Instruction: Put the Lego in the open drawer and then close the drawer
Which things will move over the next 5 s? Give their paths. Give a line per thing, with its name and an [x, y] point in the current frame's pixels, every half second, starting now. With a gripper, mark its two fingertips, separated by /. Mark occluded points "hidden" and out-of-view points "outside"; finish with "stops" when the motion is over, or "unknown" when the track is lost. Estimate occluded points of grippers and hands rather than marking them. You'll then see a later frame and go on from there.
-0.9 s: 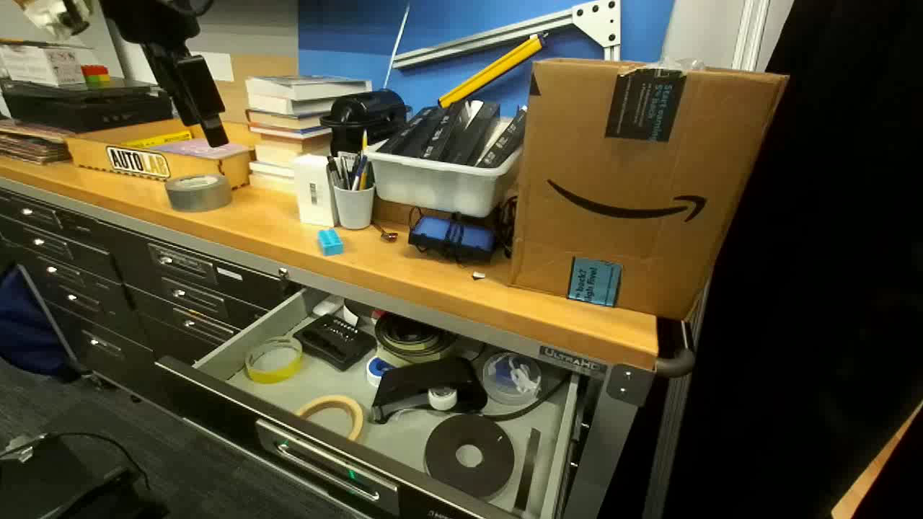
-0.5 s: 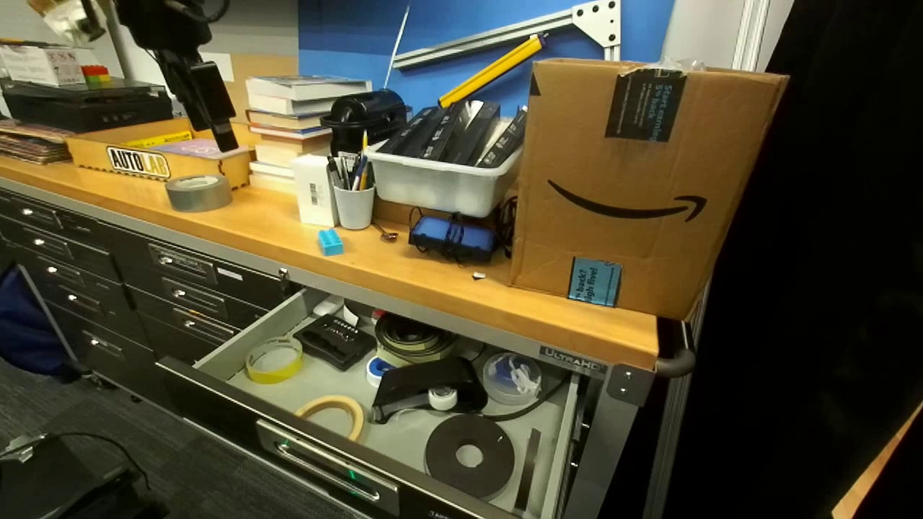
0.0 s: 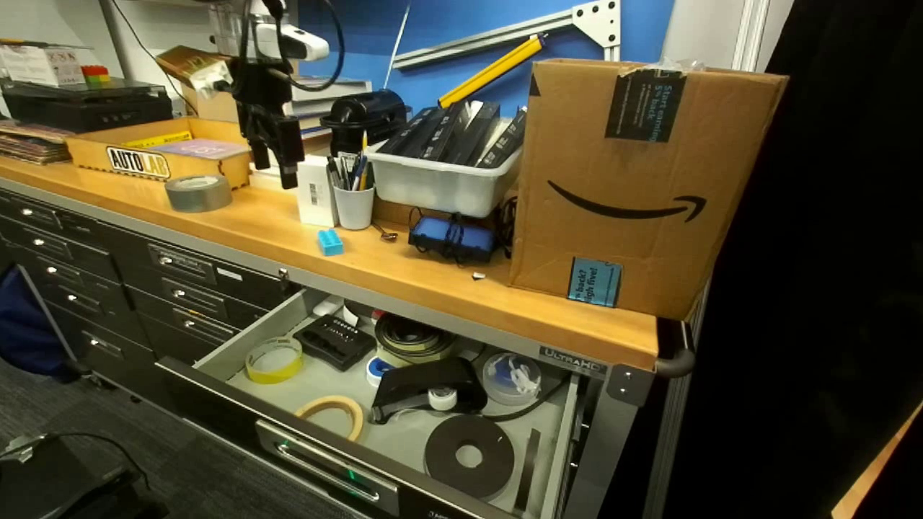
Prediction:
blue Lego brick: [330, 242] [330, 242] [330, 242] [327, 240] [326, 245] [313, 283] [296, 333] [316, 379] [317, 378] [344, 353] [371, 328]
black drawer with metal handle: [378, 408] [378, 408] [378, 408] [378, 408] [378, 408] [378, 408] [378, 408] [378, 408] [378, 408] [402, 391] [425, 374]
black robot gripper: [263, 167]/[290, 186] [294, 205]/[322, 224] [306, 222]/[335, 243] [317, 231]/[340, 249] [319, 239]/[339, 257] [308, 277]/[326, 296] [293, 326]/[309, 346] [275, 346]/[300, 389] [218, 424]/[261, 477] [255, 392]/[291, 437] [292, 360]/[322, 397]

